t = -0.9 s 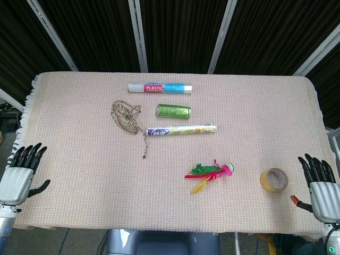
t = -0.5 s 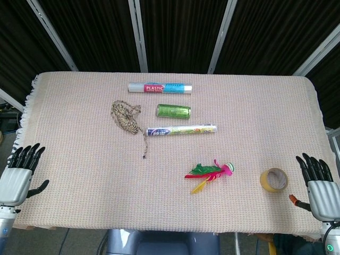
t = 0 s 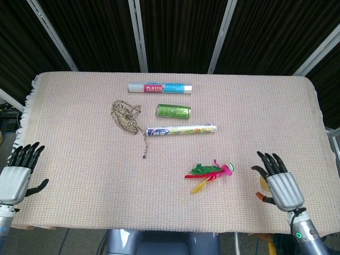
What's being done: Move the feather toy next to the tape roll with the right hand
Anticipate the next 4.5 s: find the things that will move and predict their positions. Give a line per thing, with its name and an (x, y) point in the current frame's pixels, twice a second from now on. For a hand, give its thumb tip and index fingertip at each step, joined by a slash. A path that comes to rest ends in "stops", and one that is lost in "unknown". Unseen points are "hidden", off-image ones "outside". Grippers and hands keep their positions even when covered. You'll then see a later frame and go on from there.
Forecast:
colorful feather toy: (211, 173) (211, 173) (211, 173) (211, 176) (230, 170) (246, 166) (254, 166) (258, 165) stops
left robot hand: (48, 180)/(44, 146) (47, 177)/(42, 143) (45, 173)/(39, 140) (44, 173)/(38, 140) (46, 175)/(41, 142) (48, 177)/(45, 144) (51, 180)/(48, 146) (51, 181)/(48, 147) (50, 181)/(47, 147) (48, 181)/(44, 147)
right robot hand: (257, 193)/(252, 168) (229, 190)/(221, 168) (218, 185)/(207, 164) (214, 185)/(203, 167) (228, 176)/(224, 163) (238, 171)/(240, 164) (245, 171)/(250, 168) (259, 172)/(263, 157) (279, 182)/(283, 147) (295, 192)/(306, 152)

